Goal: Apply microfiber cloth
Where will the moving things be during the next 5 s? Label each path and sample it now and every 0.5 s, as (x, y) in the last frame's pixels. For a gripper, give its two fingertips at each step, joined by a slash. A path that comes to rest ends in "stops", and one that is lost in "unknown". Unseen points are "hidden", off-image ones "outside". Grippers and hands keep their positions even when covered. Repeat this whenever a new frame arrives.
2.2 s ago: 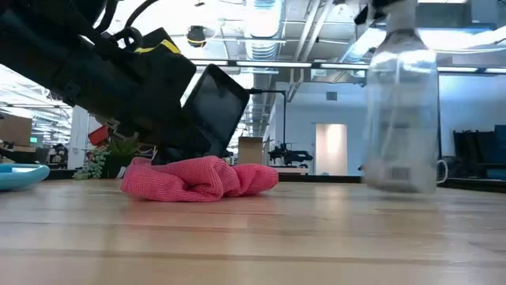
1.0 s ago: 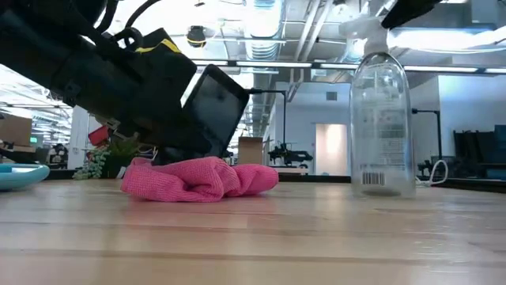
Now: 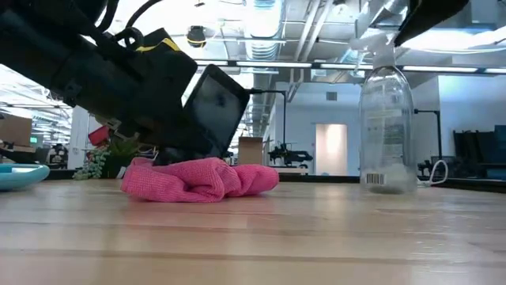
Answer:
pink microfiber cloth: (198, 180) (198, 181) (198, 181) (194, 180) (187, 179) (178, 178) (172, 178) (174, 179) (176, 180) (178, 137) (181, 93)
black smartphone: (205, 124) (210, 108) (191, 108) (183, 139) (178, 152) (175, 151) (169, 145) (152, 112) (136, 79) (138, 60) (140, 41)
left gripper: (211, 149)/(203, 145) (215, 127)/(206, 127) (180, 125)/(172, 123) (166, 152)/(163, 149) (158, 162)/(157, 159) (154, 162)/(153, 159) (150, 156)/(150, 153) (151, 125)/(146, 125) (152, 93)/(142, 97) (153, 68)/(145, 73) (153, 42)/(149, 50)
right gripper: (396, 44)/(379, 38) outside outside (379, 83)/(349, 83) (375, 97)/(346, 94) (368, 121)/(340, 113) (348, 135)/(321, 123) (275, 114)/(251, 99) (202, 93)/(180, 75) (199, 75)/(178, 61) (196, 58)/(175, 47)

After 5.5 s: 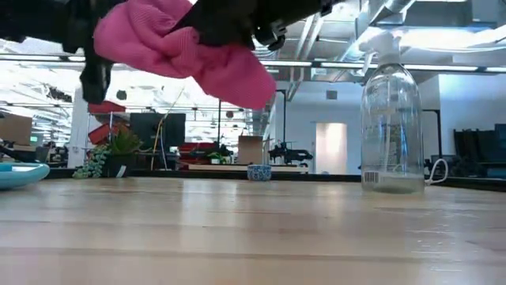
pink microfiber cloth: (183, 49) (209, 76) (225, 68) (222, 26) (247, 8) hidden (255, 2) hidden hidden hidden hidden
black smartphone: (142, 22) (151, 15) (155, 7) (157, 5) (162, 2) (169, 4) (170, 11) (169, 12) (170, 8) stops
left gripper: (154, 16)/(152, 27) (160, 8)/(157, 21) (158, 1)/(156, 14) (158, 0)/(156, 11) (160, 0)/(158, 7) (166, 0)/(162, 8) (167, 3)/(164, 14) (167, 4)/(163, 15) (167, 2)/(163, 12) stops
right gripper: (194, 41)/(172, 33) (201, 60)/(189, 54) (223, 47)/(211, 42) (222, 13)/(212, 12) outside outside outside outside outside outside outside

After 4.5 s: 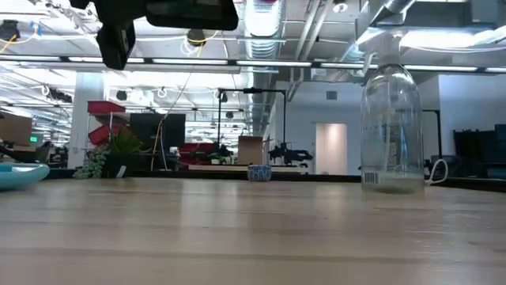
pink microfiber cloth: hidden hidden hidden (261, 2) (274, 2) (288, 2) (294, 1) (291, 0) (267, 5) (264, 24) (289, 50)
black smartphone: (170, 4) (172, 6) (188, 0) (172, 11) (175, 9) (178, 7) (179, 6) (175, 4) (175, 1) (178, 0) (182, 0)
left gripper: (168, 0)/(164, 8) (170, 0)/(165, 10) (180, 0)/(174, 0) (172, 5)/(168, 14) (176, 4)/(171, 13) (180, 2)/(174, 11) (180, 1)/(175, 9) (177, 0)/(171, 7) (175, 0)/(169, 4) (176, 0)/(170, 1) (177, 0)/(171, 0)

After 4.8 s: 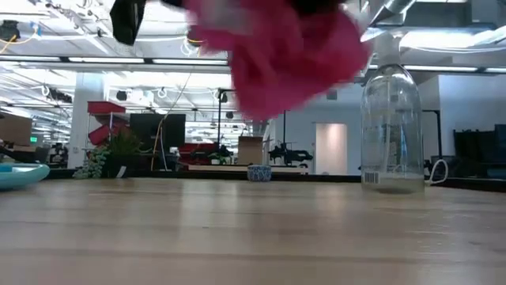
pink microfiber cloth: (278, 46) (304, 55) (274, 36) (259, 23) (270, 31) (327, 93) (301, 128) (275, 163) (265, 177) stops
black smartphone: (182, 0) (183, 0) hidden hidden hidden (217, 0) hidden hidden (213, 0) (216, 2) (258, 29)
left gripper: (178, 0)/(172, 0) (176, 0)/(170, 0) (177, 0)/(172, 0) (178, 0)/(172, 0) (178, 0)/(172, 0) outside outside outside outside (224, 9)/(212, 9) (213, 14)/(203, 17)
right gripper: (296, 12)/(281, 4) (291, 14)/(279, 11) outside outside outside (318, 48)/(301, 50) outside outside outside outside (278, 13)/(281, 8)

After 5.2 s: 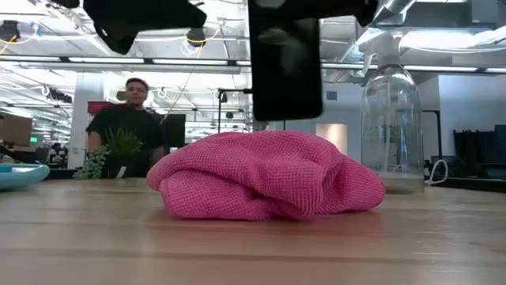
pink microfiber cloth: (265, 177) (264, 172) (263, 168) (262, 163) (257, 171) (256, 170) (268, 154) (270, 152) (268, 155) (261, 160) (257, 159)
black smartphone: (285, 46) (272, 70) (259, 95) (251, 109) (251, 109) (252, 109) (253, 109) (253, 110) (252, 111) (252, 113) (258, 113)
left gripper: (206, 17)/(198, 22) (228, 65)/(217, 65) (250, 112)/(237, 109) (255, 135)/(247, 130) (193, 165)/(192, 115) (160, 177)/(162, 88) (241, 127)/(239, 102) (254, 120)/(252, 107) (252, 121)/(251, 109) (246, 120)/(244, 111) (233, 104)/(228, 100)
right gripper: (278, 13)/(281, 8) (262, 37)/(265, 32) (245, 61)/(249, 55) (236, 75)/(239, 70) (236, 76)/(239, 70) (236, 77)/(239, 71) (237, 77)/(240, 71) (237, 78)/(240, 73) (239, 81)/(241, 75) (245, 87)/(244, 80) (254, 90)/(253, 83)

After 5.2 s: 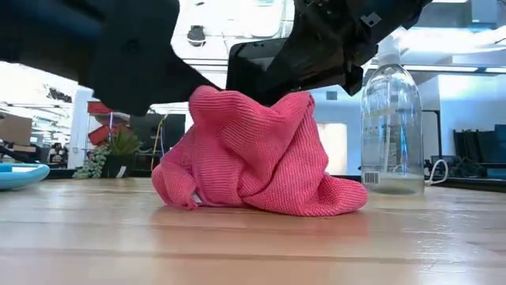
pink microfiber cloth: (255, 158) (248, 166) (253, 165) (266, 152) (265, 147) (260, 147) (256, 157) (251, 162) (250, 162) (247, 168) (244, 175)
black smartphone: (261, 113) (260, 113) (259, 114) (261, 116) (263, 117) (266, 114) (286, 85) (326, 14) (344, 2) (328, 34) (312, 67)
left gripper: (228, 98)/(221, 95) (161, 49)/(120, 70) (221, 149)/(215, 135) (255, 134)/(258, 124) (249, 120)/(252, 109) (235, 111)/(237, 99) (233, 118)/(237, 106) (251, 105)/(258, 94) outside outside outside
right gripper: (258, 91)/(256, 84) (257, 91)/(255, 84) (255, 92)/(254, 85) (257, 94)/(256, 87) (261, 95)/(259, 88) (268, 92)/(265, 87) (293, 68)/(288, 66) (328, 4)/(324, 9) outside outside outside

